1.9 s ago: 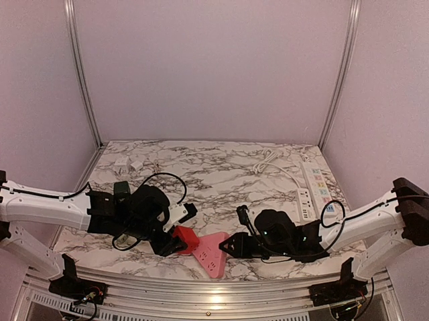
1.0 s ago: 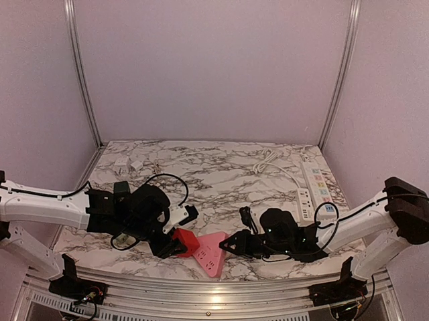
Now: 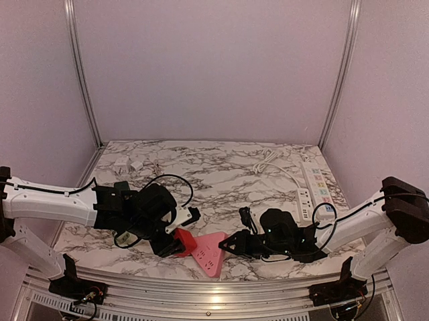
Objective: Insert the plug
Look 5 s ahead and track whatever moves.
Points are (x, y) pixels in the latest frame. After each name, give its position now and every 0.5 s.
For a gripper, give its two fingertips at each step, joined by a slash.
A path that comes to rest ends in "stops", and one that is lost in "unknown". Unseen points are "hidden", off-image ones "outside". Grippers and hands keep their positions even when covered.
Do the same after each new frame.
red cube adapter: (183, 242) (184, 242) (185, 241) (185, 241) (186, 240) (187, 239) stops
robot's left gripper: (175, 234)/(183, 250) (176, 234)/(184, 250) (177, 233)/(185, 249) (178, 234)/(185, 250) (179, 234)/(187, 249) (180, 232)/(188, 247) (183, 230)/(192, 245) (185, 228)/(193, 243) stops

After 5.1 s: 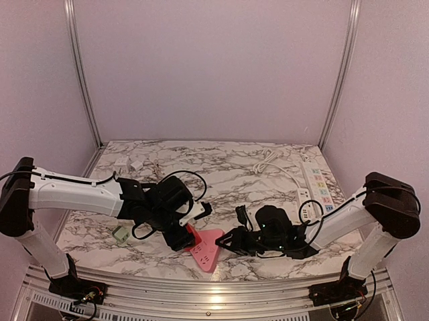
red cube adapter: (187, 237) (184, 239) (183, 240) (184, 238) (200, 226) (204, 221) (202, 215) (200, 209) (198, 205) stops
pink triangular power strip: (204, 248) (202, 251) (202, 251) (203, 249) (218, 239) (221, 235) (218, 230) (215, 225) (213, 221) stops
robot's left gripper: (184, 228)/(194, 245) (184, 223)/(195, 245) (177, 203)/(192, 228) (148, 195)/(168, 216) (133, 196)/(154, 212) (127, 195)/(149, 210) (115, 195)/(136, 206) (113, 196)/(134, 206) stops
robot's right gripper: (217, 243)/(220, 245) (214, 245)/(217, 247) (214, 245)/(217, 247) (216, 242)/(219, 244) (231, 231)/(235, 233) (235, 228)/(238, 230) (231, 227)/(233, 230) (227, 219)/(229, 222) (225, 216)/(228, 220) (223, 214)/(226, 217) (222, 214)/(226, 218)

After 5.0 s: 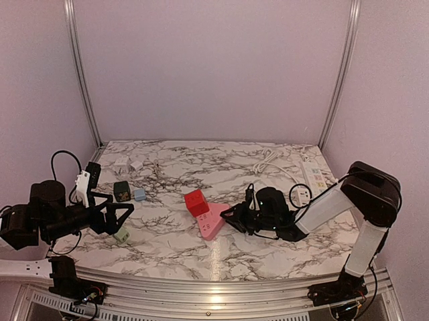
robot's left gripper: (113, 198)/(133, 208) (113, 198)/(133, 208) (112, 198)/(133, 207) (113, 199)/(136, 208) (112, 199)/(133, 209) (113, 204)/(138, 207) (107, 228)/(130, 221) (110, 237)/(131, 224) (108, 242)/(128, 228) (105, 241)/(126, 227) (110, 236)/(132, 225)
robot's right gripper: (222, 213)/(226, 218) (219, 212)/(231, 222) (241, 192)/(262, 204) (270, 193)/(293, 204) (287, 206)/(311, 216) (287, 215)/(307, 225) (282, 212)/(300, 222) (277, 213)/(296, 222) (273, 215)/(292, 223) (272, 215)/(291, 222) (273, 212)/(292, 220)

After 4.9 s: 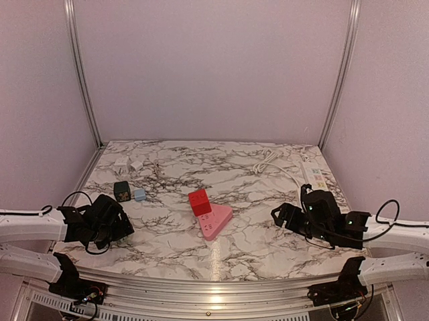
light green plug: hidden hidden (131, 240) (133, 241) (133, 241) hidden hidden (151, 221) (162, 218) (178, 215) (187, 213)
robot's left gripper: (109, 238)/(131, 226) (119, 233)/(134, 225) (125, 233)/(132, 230) (126, 233)/(133, 229) (119, 233)/(137, 228) (121, 239)/(140, 239) (131, 238)/(142, 238) (147, 222)/(157, 219) (159, 216)/(166, 211) (179, 213)/(184, 208) (189, 208)/(193, 202)
robot's right gripper: (272, 212)/(292, 220) (273, 212)/(292, 221) (272, 212)/(291, 220) (265, 211)/(285, 218) (259, 211)/(279, 217) (260, 210)/(280, 216) (260, 209)/(280, 214) (228, 227)/(249, 217) (198, 235)/(224, 212) (184, 238)/(209, 210) (177, 237)/(202, 212)

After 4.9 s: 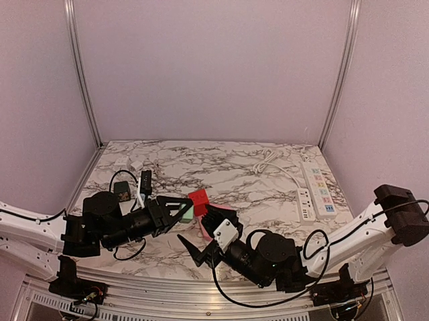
light green plug: (186, 213) (191, 213) (191, 212) (193, 208) (202, 207) (213, 229) (212, 251) (205, 260) (201, 259) (198, 256) (194, 254)
robot's left gripper: (188, 208)/(192, 202) (193, 209)/(196, 203) (194, 208)/(196, 202) (186, 210)/(190, 202) (149, 203)/(153, 195) (174, 217)/(187, 245) (195, 241)/(202, 284) (205, 251)/(210, 278) (203, 251)/(208, 270) (199, 248)/(205, 266) (194, 246)/(201, 263)
robot's right gripper: (179, 236)/(205, 209) (184, 222)/(205, 207) (184, 218)/(195, 211) (188, 217)/(195, 213) (198, 212)/(205, 208) (213, 226)/(217, 222) (220, 259)/(223, 254) (206, 274)/(207, 270) (205, 267)/(206, 263) (202, 259)/(203, 257) (195, 257)/(197, 255)

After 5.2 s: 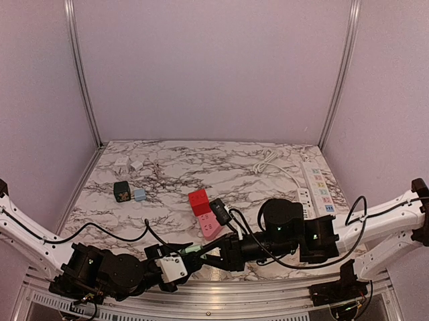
light green plug: (192, 253) (198, 216) (202, 212) hidden hidden hidden (211, 221) stops
robot's left gripper: (193, 245)/(200, 263) (146, 220)/(170, 250) (125, 216)/(148, 235) (125, 218)/(148, 236) (125, 219)/(149, 237) (126, 219)/(150, 238) (120, 218)/(145, 232) (116, 218)/(141, 230) (116, 218)/(140, 230) (116, 218)/(140, 230) (113, 218)/(136, 229)
robot's right gripper: (194, 255)/(196, 253) (210, 205)/(214, 203) (205, 218)/(209, 216) (207, 216)/(212, 214) (211, 210)/(216, 208) (211, 218)/(216, 217) (209, 221)/(215, 220) (208, 221)/(213, 220) (208, 222)/(213, 221) (211, 226)/(216, 224) (215, 228)/(220, 226)

